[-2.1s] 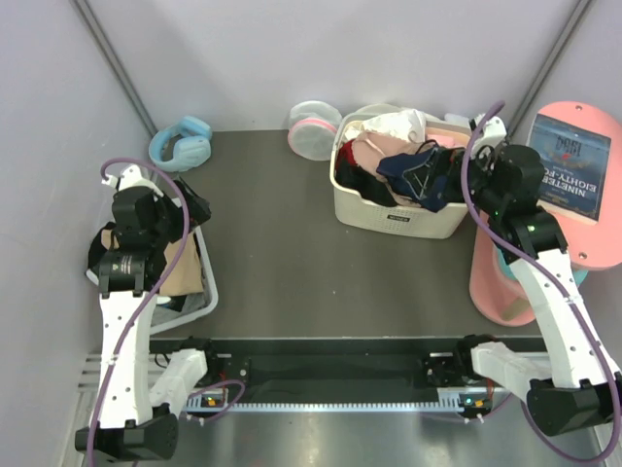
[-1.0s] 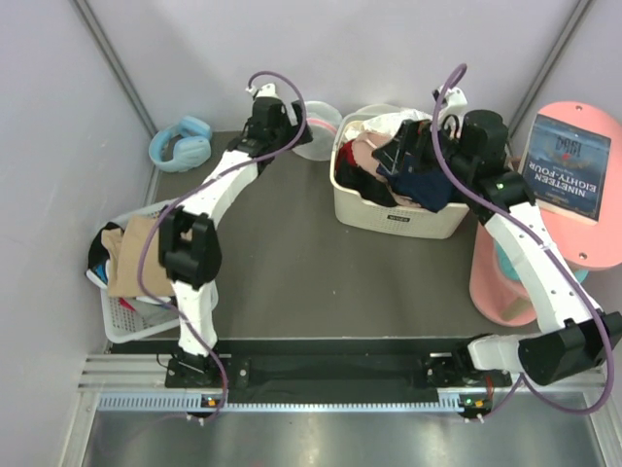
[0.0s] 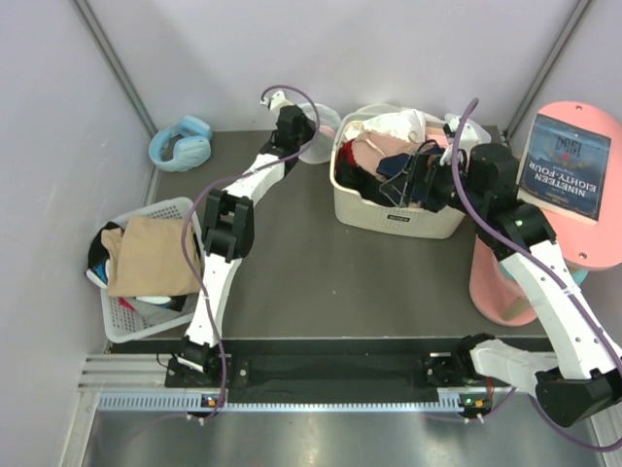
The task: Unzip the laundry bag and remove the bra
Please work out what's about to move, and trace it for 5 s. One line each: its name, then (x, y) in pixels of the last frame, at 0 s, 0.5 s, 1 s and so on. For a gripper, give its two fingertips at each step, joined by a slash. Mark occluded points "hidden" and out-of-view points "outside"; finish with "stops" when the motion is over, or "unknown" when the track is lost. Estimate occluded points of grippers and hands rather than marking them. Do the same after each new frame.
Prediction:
white mesh laundry bag with pink zipper: (316, 133) (306, 153) (308, 199) (314, 245) (316, 260) (300, 260) (304, 259) (314, 256) (324, 248) (328, 246) (334, 244)
robot's left gripper: (309, 126)/(311, 124) (292, 142)/(292, 142) (269, 179)/(269, 179) (302, 234)/(310, 236) (299, 216)/(335, 220) (248, 221)/(283, 211) (235, 236)/(267, 221) (244, 250)/(275, 238) (268, 276)/(293, 263) (287, 269)/(306, 254) (313, 256)/(313, 256)
robot's right gripper: (381, 186)/(412, 184) (382, 185)/(413, 181) (373, 201)/(402, 194) (358, 230)/(384, 221) (365, 232)/(393, 223) (322, 266)/(350, 250) (277, 300)/(299, 280) (312, 260)/(336, 252) (335, 248)/(359, 246) (337, 250)/(361, 248) (342, 251)/(367, 249)

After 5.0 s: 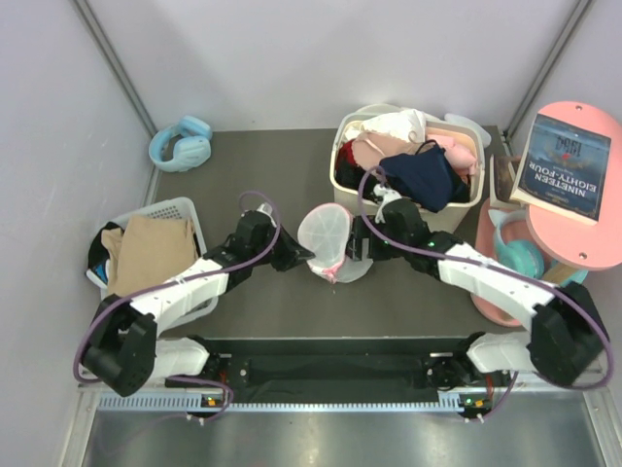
white mesh laundry bag with pink zipper: (334, 244) (328, 241) (322, 241) (318, 241) (317, 241) (320, 240) (318, 241) (308, 243) stops
robot's left gripper: (313, 255)/(313, 255) (309, 250)/(309, 250) (306, 250)/(306, 250) (304, 249)/(304, 249) (302, 249)/(302, 249) (302, 245)/(302, 245) (280, 234)/(300, 218) (273, 265)/(289, 246) (286, 251)/(286, 251) (287, 241)/(287, 241) (271, 244)/(291, 227)
robot's right gripper: (343, 251)/(369, 248) (343, 259)/(361, 254) (329, 270)/(344, 266) (326, 265)/(335, 262) (334, 262)/(334, 262) (345, 256)/(345, 256) (328, 266)/(328, 266) (303, 262)/(303, 262) (302, 267)/(302, 267) (338, 248)/(338, 248) (315, 258)/(315, 258)

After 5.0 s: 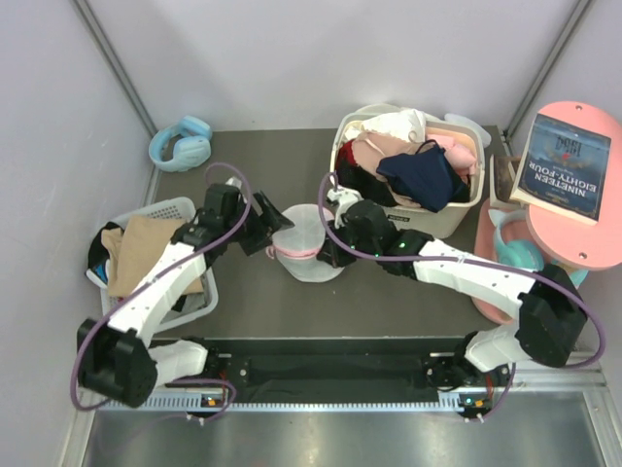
robot's left gripper: (272, 241)/(292, 224) (279, 264)/(284, 258) (285, 256)/(285, 256) (289, 246)/(289, 246) (265, 228)/(290, 216) (268, 268)/(287, 251) (283, 248)/(283, 248) (280, 237)/(280, 237) (278, 236)/(278, 236) (274, 238)/(274, 238) (262, 244)/(278, 233)
robot's right gripper: (318, 256)/(318, 256) (297, 270)/(297, 270) (320, 255)/(320, 255) (344, 249)/(344, 249) (310, 266)/(310, 266) (296, 265)/(296, 265) (296, 267)/(296, 267) (330, 259)/(331, 259) (331, 256)/(331, 256) (337, 244)/(337, 244) (333, 235)/(333, 235)

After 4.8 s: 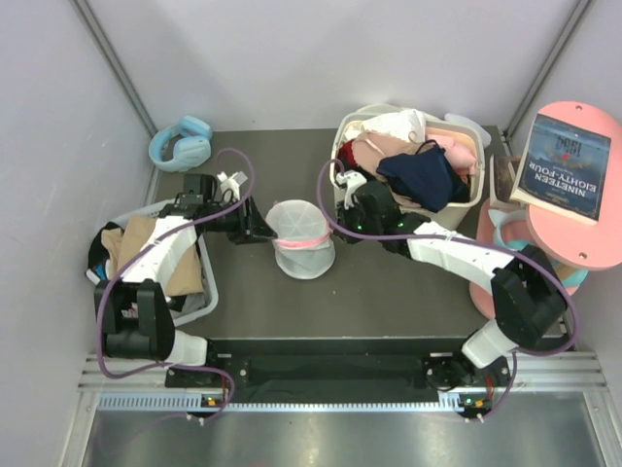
white mesh laundry bag with pink zipper: (300, 239) (296, 247) (293, 251) (294, 250) (297, 248) (294, 247) (291, 246) (296, 242) (301, 242) stops
robot's left gripper: (267, 239)/(276, 235) (267, 263)/(282, 244) (272, 261)/(278, 253) (274, 260)/(274, 260) (271, 251)/(271, 251) (253, 242)/(253, 242) (255, 249)/(255, 249) (263, 219)/(263, 219) (302, 216)/(302, 216) (308, 222)/(311, 220) (270, 221)/(294, 210)
robot's right gripper: (335, 232)/(335, 232) (313, 257)/(313, 257) (306, 266)/(306, 266) (318, 260)/(318, 260) (342, 245)/(342, 245) (343, 246)/(343, 246) (311, 262)/(324, 251) (308, 240)/(325, 226) (298, 246)/(315, 228) (302, 241)/(306, 238) (321, 235)/(321, 235)

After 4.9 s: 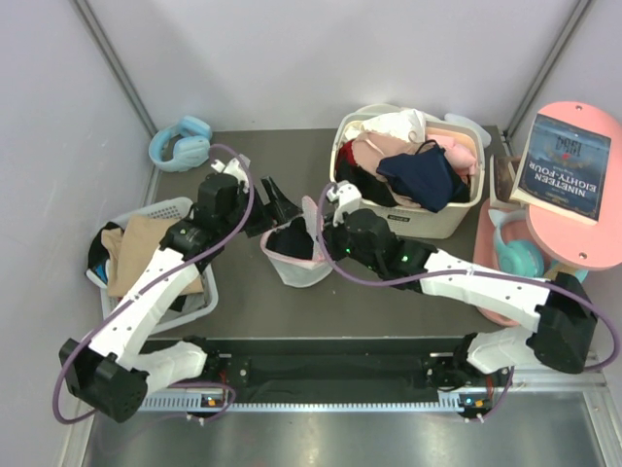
white mesh laundry bag with pink zipper: (299, 246) (307, 248) (319, 252) (324, 254) (322, 255) (320, 253) (320, 253) (320, 254) (320, 256) (318, 257) (315, 253)
black bra: (294, 245) (300, 246) (302, 250) (304, 251) (306, 252) (305, 249) (303, 249) stops
robot's left gripper: (277, 220)/(300, 210) (258, 244)/(278, 235) (271, 247)/(271, 247) (280, 255)/(280, 255) (280, 254)/(280, 254) (279, 254)/(279, 254) (277, 255)/(277, 255) (277, 256)/(277, 256) (276, 255)/(276, 255) (277, 256)/(277, 256) (272, 260)/(272, 260)
robot's right gripper: (318, 236)/(318, 236) (337, 244)/(338, 244) (360, 251)/(360, 251) (358, 253)/(390, 249) (293, 262)/(319, 248) (305, 250)/(305, 250) (318, 232)/(318, 232) (306, 209)/(311, 208) (296, 246)/(318, 240) (304, 249)/(305, 249) (306, 235)/(307, 235)

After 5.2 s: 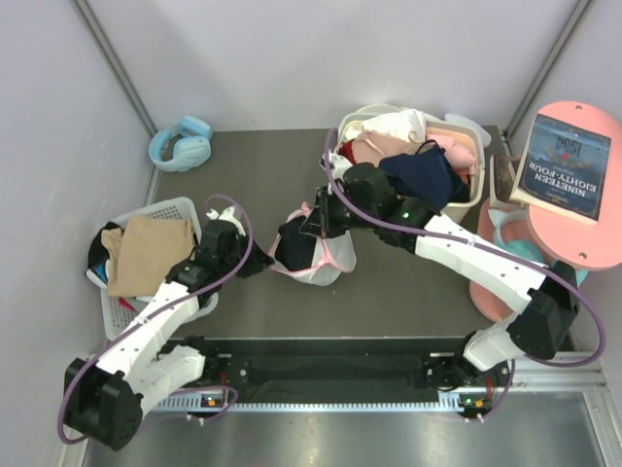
white mesh laundry bag with pink zipper: (313, 248) (305, 259) (309, 265) (311, 261) (308, 242) stops
black bra: (300, 246) (291, 259) (295, 238) (305, 206) (324, 177) (344, 159) (383, 109) (389, 144) (383, 154) (382, 150) (378, 147)
robot's left gripper: (272, 261)/(272, 261) (279, 244)/(279, 244) (275, 249)/(275, 249) (274, 253)/(274, 253) stops
robot's right gripper: (302, 228)/(302, 228) (288, 254)/(288, 254) (288, 237)/(288, 237) (324, 161)/(324, 161) (337, 137)/(337, 137) (340, 121)/(340, 121) (405, 56)/(405, 56) (401, 130)/(401, 130) (386, 140)/(386, 140) (385, 124)/(423, 121) (388, 141)/(428, 135)

